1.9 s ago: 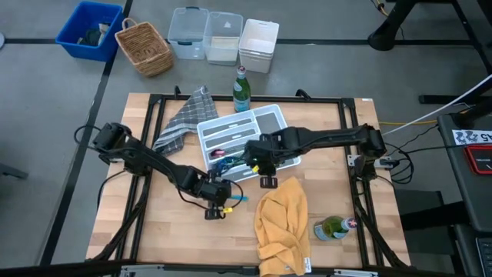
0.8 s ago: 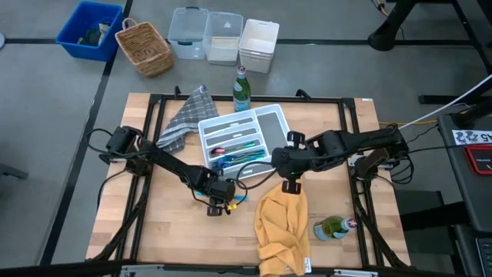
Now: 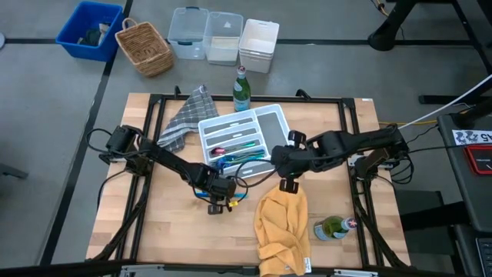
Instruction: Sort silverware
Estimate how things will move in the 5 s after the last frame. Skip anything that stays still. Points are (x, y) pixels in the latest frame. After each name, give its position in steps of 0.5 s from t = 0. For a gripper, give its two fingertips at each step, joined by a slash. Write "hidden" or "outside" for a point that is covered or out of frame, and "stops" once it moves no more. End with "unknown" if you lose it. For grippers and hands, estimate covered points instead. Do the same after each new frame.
iridescent blue knife: (221, 196) (220, 200) (222, 203) (227, 203) (227, 203) (227, 203) (228, 203) (229, 202) (230, 202) stops
robot's left gripper: (223, 196)/(223, 197) (223, 202)/(223, 204) (223, 203)/(223, 204) (229, 201)/(229, 202) (226, 203)/(226, 205) (227, 199)/(226, 207) (226, 200)/(225, 203) (227, 202)/(227, 203) (228, 202)/(228, 202) (231, 202)/(231, 202) (234, 202)/(234, 203)
robot's right gripper: (278, 167)/(279, 160) (271, 180)/(273, 174) (258, 197)/(259, 192) (255, 199)/(256, 194) (251, 204)/(252, 199) (251, 204)/(252, 199) (251, 204)/(252, 199) (253, 208)/(253, 203) (254, 204)/(254, 199) (256, 202)/(256, 196) (257, 202)/(257, 197)

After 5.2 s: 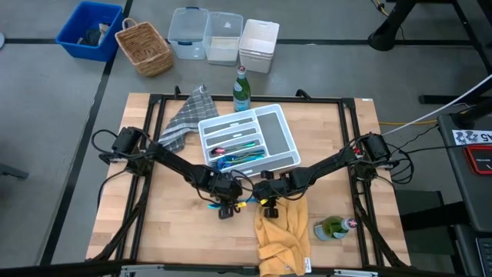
robot's left gripper: (235, 200)/(235, 200) (236, 197)/(236, 197) (237, 197)/(237, 197) (236, 197)/(236, 197) (233, 196)/(233, 196) (230, 195)/(230, 195) (230, 195)/(230, 195) (220, 194)/(220, 194) (218, 195)/(218, 196) (215, 198)/(215, 198) (202, 201)/(202, 201)

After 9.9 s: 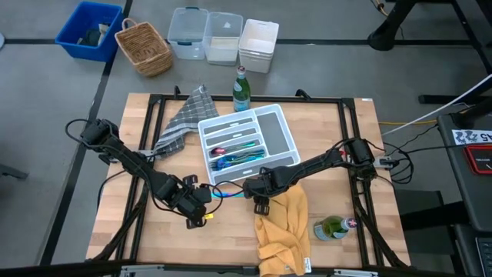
robot's left gripper: (205, 204)/(205, 204) (205, 203)/(205, 203) (205, 203)/(205, 203) (206, 203)/(206, 203) (220, 208)/(220, 208) (230, 202)/(230, 202) (228, 203)/(228, 203) (215, 205)/(215, 205) (205, 204)/(205, 204) (219, 196)/(220, 200) (225, 192)/(226, 200)

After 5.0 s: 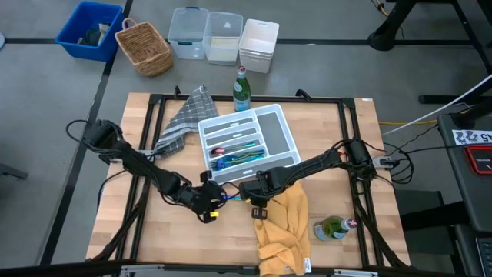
iridescent blue knife: (234, 197) (234, 197) (234, 197) (234, 197) (234, 197) (234, 197) (234, 197) (234, 197) (234, 189) (236, 173) (237, 157)
robot's left gripper: (225, 192)/(226, 200) (233, 198)/(233, 206) (238, 193)/(239, 201) (240, 193)/(240, 201) (240, 194)/(240, 201) (238, 197)/(238, 199) (239, 197)/(239, 199) (240, 197)/(240, 199) (244, 198)/(244, 199) (255, 194)/(255, 196) (259, 162)/(260, 164)
robot's right gripper: (255, 202)/(256, 199) (255, 202)/(256, 199) (255, 202)/(256, 199) (255, 202)/(256, 199) (255, 202)/(256, 199) (255, 202)/(256, 198) (255, 202)/(256, 198) (257, 203)/(259, 195) (259, 190)/(261, 182) (268, 179)/(270, 171) (297, 156)/(299, 147)

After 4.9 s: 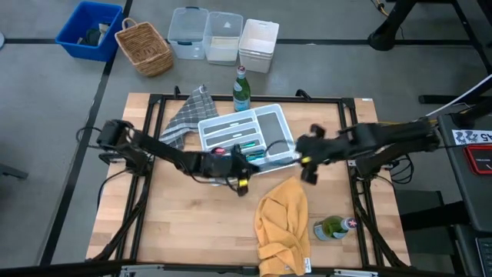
iridescent blue knife: (238, 159) (234, 150) (231, 141) stops
robot's left gripper: (261, 171)/(262, 174) (245, 130)/(246, 132) (238, 128)/(239, 130) (236, 136)/(237, 138) (235, 135)/(236, 139) (222, 121)/(224, 125) (199, 138)/(200, 141) (199, 138)/(200, 142) (194, 140)/(195, 144) stops
robot's right gripper: (290, 164)/(292, 155) (311, 151)/(313, 143) (307, 165)/(307, 158) (314, 162)/(313, 156) (312, 163)/(312, 157) stops

